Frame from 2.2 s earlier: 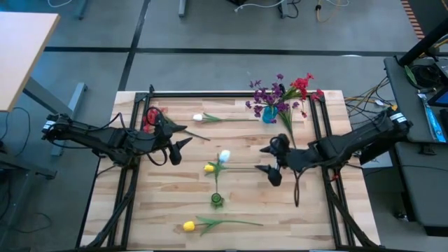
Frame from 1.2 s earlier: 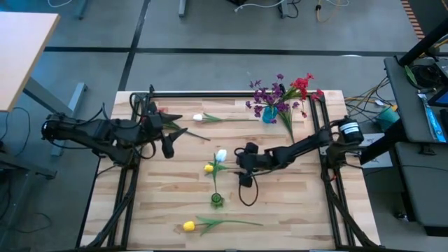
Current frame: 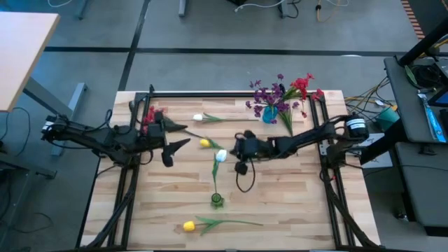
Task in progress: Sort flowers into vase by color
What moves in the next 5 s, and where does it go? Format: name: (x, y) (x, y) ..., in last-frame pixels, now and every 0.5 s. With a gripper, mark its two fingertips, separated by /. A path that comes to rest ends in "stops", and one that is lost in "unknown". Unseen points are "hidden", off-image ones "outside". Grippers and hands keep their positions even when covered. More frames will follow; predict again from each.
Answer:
yellow tulip: (217, 147) (214, 119) (208, 121) (205, 124) (204, 123) (202, 121) (189, 114) (160, 124) (176, 147) (192, 169) (208, 192)
robot's left gripper: (188, 128)/(191, 139) (185, 137)/(185, 149) (203, 135)/(203, 147) (222, 125)/(221, 135) (225, 127)/(225, 128) (222, 126)/(222, 126) (204, 119)/(204, 119) (181, 136)/(181, 136) (199, 180)/(199, 180) (216, 202)/(216, 202) (219, 195)/(219, 195)
robot's right gripper: (229, 151)/(229, 151) (227, 128)/(227, 127) (221, 126)/(221, 126) (220, 128)/(220, 128) (220, 128)/(220, 128) (220, 128)/(221, 121) (222, 117)/(227, 106) (228, 125)/(232, 113) (255, 146)/(258, 134) (272, 174)/(273, 161) (280, 189)/(279, 175)

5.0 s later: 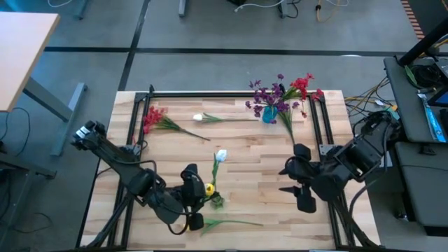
yellow tulip: (208, 192) (213, 192) (213, 191) (213, 192) (213, 192) (213, 193) (214, 196) (218, 201) (223, 205) stops
robot's left gripper: (219, 195)/(219, 195) (223, 193)/(223, 193) (222, 191)/(222, 191) (221, 191)/(221, 191) (220, 191)/(220, 191) (219, 191)/(219, 194) (216, 190)/(218, 199) (205, 188)/(208, 206) (187, 166)/(191, 183) (187, 161)/(188, 176) (184, 142)/(187, 155)
robot's right gripper: (280, 189)/(279, 175) (281, 191)/(280, 177) (281, 191)/(280, 177) (281, 191)/(280, 177) (281, 191)/(280, 177) (281, 191)/(280, 177) (281, 190)/(280, 177) (280, 190)/(282, 177) (285, 172)/(291, 162) (287, 156)/(295, 149) (287, 142)/(298, 137)

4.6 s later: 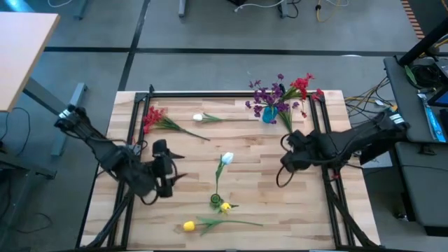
purple flower bunch: (286, 118) (286, 118) (286, 118) (286, 118) (284, 120) (284, 127) (275, 141) (255, 135) (243, 143) (233, 149) (234, 144)
robot's left gripper: (185, 158)/(187, 173) (183, 139)/(187, 152) (182, 127)/(185, 140) (183, 126)/(187, 139) (185, 128)/(188, 141) (188, 130)/(192, 144) (192, 135)/(194, 150) (196, 141)/(196, 157) (224, 151)/(221, 169) (249, 146)/(246, 162) (249, 150)/(248, 151)
robot's right gripper: (288, 153)/(297, 145) (286, 142)/(297, 137) (290, 140)/(298, 137) (288, 139)/(292, 138) (291, 143)/(291, 143) (292, 150)/(292, 150) (293, 163)/(293, 163) (279, 157)/(279, 157) (255, 153)/(255, 152) (245, 155)/(245, 155) (245, 153)/(245, 152)

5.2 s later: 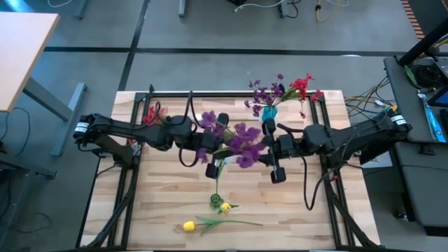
purple flower bunch: (234, 141) (241, 143) (245, 145) (241, 148) (248, 142) (249, 141) (262, 127) (276, 110) (291, 93) (294, 87) (292, 86)
robot's left gripper: (249, 149)/(249, 150) (248, 146)/(248, 146) (247, 149)/(247, 149) (248, 148)/(248, 148) (248, 144)/(248, 144) (248, 143)/(248, 143) (245, 137)/(244, 147) (226, 106)/(227, 122) (215, 94)/(215, 107) stops
robot's right gripper: (245, 155)/(245, 151) (248, 157)/(246, 141) (247, 147)/(248, 131) (249, 148)/(249, 133) (251, 150)/(251, 132) (241, 145)/(242, 135) (247, 134)/(247, 134) (273, 110)/(274, 110) (277, 105)/(277, 105) (282, 95)/(283, 95) (282, 92)/(282, 92)

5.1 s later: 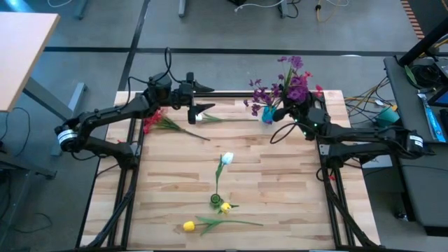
purple flower bunch: (292, 85) (291, 85) (289, 86) (287, 86) (284, 88) (283, 88) (282, 88) (282, 91) (281, 96) (280, 101) (281, 104)
robot's right gripper: (282, 91)/(282, 91) (281, 91)/(281, 90) (280, 90)/(281, 90) (278, 91)/(278, 91) (278, 91)/(278, 91) (277, 91)/(277, 91) (277, 92)/(277, 92) (275, 94)/(280, 92) (273, 97)/(279, 94) (274, 105)/(285, 100) (275, 109)/(286, 104)

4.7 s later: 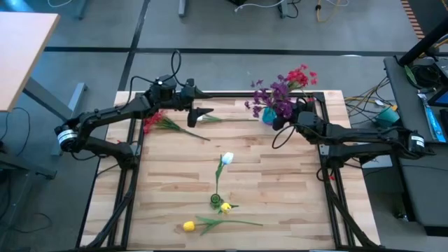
red flower bunch: (166, 123) (166, 123) (166, 123) (166, 123) (166, 124) (162, 126) (162, 124) (175, 114) (195, 118) (209, 133) (212, 137)
robot's left gripper: (212, 98)/(213, 109) (209, 97)/(212, 108) (195, 113)/(198, 123) (180, 125)/(181, 134) (176, 125)/(177, 132) (176, 130)/(176, 131) (171, 121)/(171, 121) (188, 106)/(188, 106) (205, 101)/(205, 101) (222, 120)/(222, 120) (225, 123)/(225, 123)
robot's right gripper: (274, 106)/(285, 101) (277, 114)/(287, 109) (277, 127)/(286, 123) (276, 138)/(283, 135) (275, 141)/(282, 137) (275, 141)/(282, 137) (275, 149)/(281, 144) (278, 161)/(278, 150) (256, 134)/(258, 120) (235, 116)/(234, 109) (227, 113)/(225, 111)

